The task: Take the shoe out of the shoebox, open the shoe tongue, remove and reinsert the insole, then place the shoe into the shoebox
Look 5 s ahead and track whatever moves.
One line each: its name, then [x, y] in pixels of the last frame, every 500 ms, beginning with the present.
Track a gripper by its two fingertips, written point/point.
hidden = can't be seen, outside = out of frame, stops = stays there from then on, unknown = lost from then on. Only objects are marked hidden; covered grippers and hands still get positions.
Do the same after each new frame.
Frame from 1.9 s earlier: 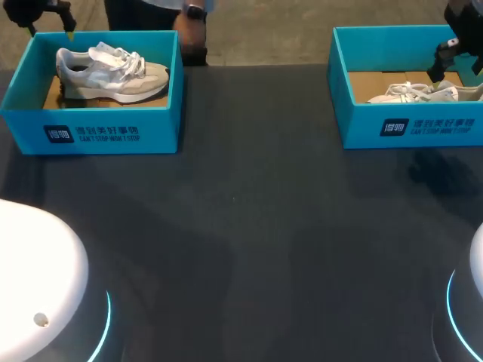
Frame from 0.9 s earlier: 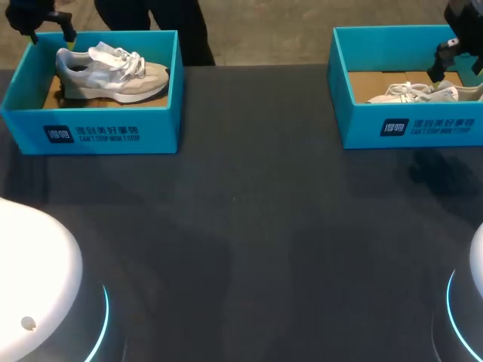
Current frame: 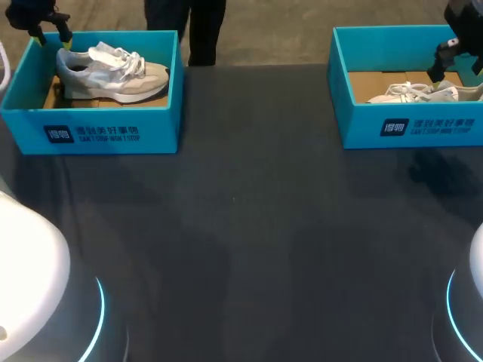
white and beige sneaker: [112, 75] [112, 75] [112, 75] [112, 75] [108, 68] [102, 58] [97, 49] [84, 23] [70, 5] [65, 2] [69, 7]
robot's left gripper: [66, 48]/[45, 44] [71, 59]/[52, 55] [73, 64]/[53, 61] [75, 71]/[55, 69] [72, 76]/[58, 75] [61, 74]/[56, 74] [50, 55]/[44, 55] [32, 31]/[26, 31] [15, 10]/[9, 10] [13, 8]/[7, 8] [13, 16]/[6, 16]

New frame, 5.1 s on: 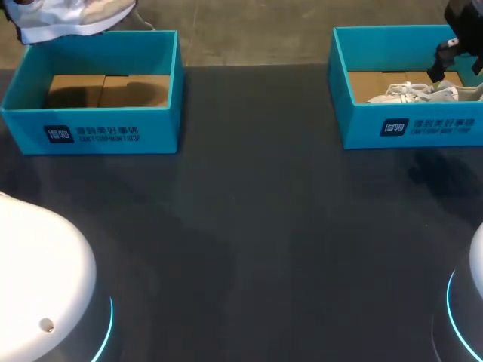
white and beige sneaker: [69, 8] [94, 9] [124, 10] [170, 26] [207, 55] [232, 96] [254, 138] [259, 158] [260, 189] [261, 210] [263, 222]
robot's left gripper: [16, 17]/[9, 17] [34, 19]/[27, 19] [60, 16]/[52, 16] [102, 29]/[94, 29] [134, 59]/[126, 58] [155, 100]/[147, 99] [180, 140]/[171, 139] [178, 157]/[169, 156] [188, 193]/[180, 192] [191, 216]/[184, 216] [194, 226]/[187, 226]

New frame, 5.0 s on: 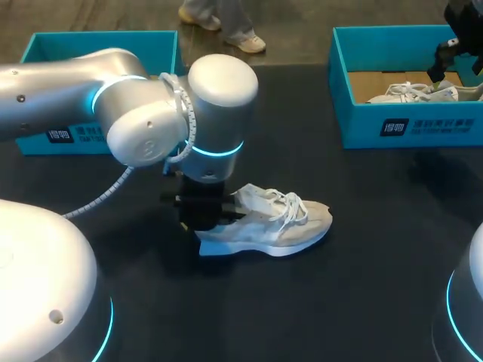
robot's left gripper: [194, 226]/[187, 226] [209, 224]/[187, 224] [219, 198]/[178, 207] [208, 187]/[170, 207] [191, 192]/[155, 215] [190, 193]/[155, 216] [170, 182]/[142, 211] [141, 182]/[121, 213] [133, 189]/[118, 222] [132, 194]/[119, 227] [132, 194]/[119, 227]

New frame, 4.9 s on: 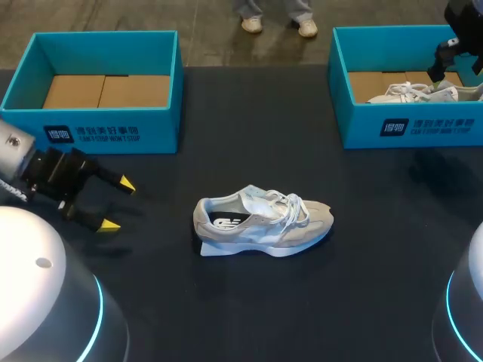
robot's left gripper: [132, 194]/[119, 227] [131, 193]/[119, 225] [140, 202]/[136, 234] [172, 206]/[168, 239] [184, 213]/[184, 246] [188, 216]/[190, 248] [197, 220]/[200, 253] [202, 211]/[206, 245] [208, 210]/[212, 244] [213, 211]/[217, 245] [212, 213]/[215, 240]

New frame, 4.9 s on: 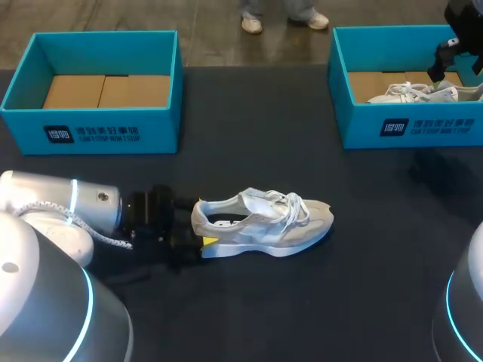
white and beige sneaker: [262, 224] [256, 220] [252, 216] stops
robot's left gripper: [212, 213]/[216, 240] [207, 208]/[209, 234] [204, 203]/[204, 229] [203, 203]/[203, 235] [205, 207]/[206, 235] stops
robot's right gripper: [435, 86]/[473, 73] [435, 86]/[473, 73] [435, 86]/[473, 73] [435, 86]/[473, 73] [435, 86]/[473, 73] [435, 86]/[473, 73] [435, 86]/[473, 73] [396, 96]/[437, 89] [346, 109]/[388, 101] [301, 135]/[342, 120] [262, 159]/[303, 143]

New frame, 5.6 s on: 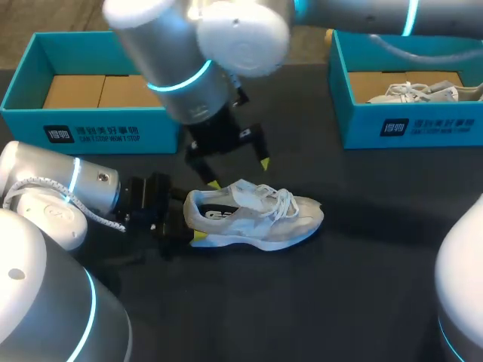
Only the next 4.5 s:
robot's right gripper: [223, 185]/[262, 168] [218, 198]/[255, 181] [230, 210]/[266, 195] [243, 208]/[275, 197] [258, 202]/[263, 200] [276, 202]/[277, 201] [297, 202]/[298, 202] [304, 212]/[305, 212] [294, 215]/[319, 218] [290, 205]/[330, 208]

